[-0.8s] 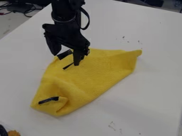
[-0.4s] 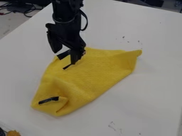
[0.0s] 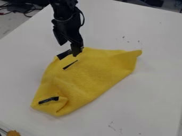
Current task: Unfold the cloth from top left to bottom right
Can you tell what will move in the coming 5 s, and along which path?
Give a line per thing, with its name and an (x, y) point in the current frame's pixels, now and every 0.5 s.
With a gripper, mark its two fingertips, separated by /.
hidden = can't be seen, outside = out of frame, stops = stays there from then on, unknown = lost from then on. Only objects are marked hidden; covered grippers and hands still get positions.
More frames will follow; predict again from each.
yellow cloth with black tape: (81, 77) (81, 77) (81, 77) (81, 76) (79, 76) (81, 74) (82, 76) (81, 81) (82, 88) (87, 91) (92, 95)
black robot gripper: (61, 45)/(75, 56) (68, 52)/(81, 63) (71, 58)/(82, 65) (74, 60)/(79, 64) (76, 53)/(78, 55) (80, 46)/(83, 47) (100, 53)/(103, 54) (121, 63)/(124, 65) (125, 69)/(133, 74) (124, 65)/(139, 76) (122, 61)/(146, 78)

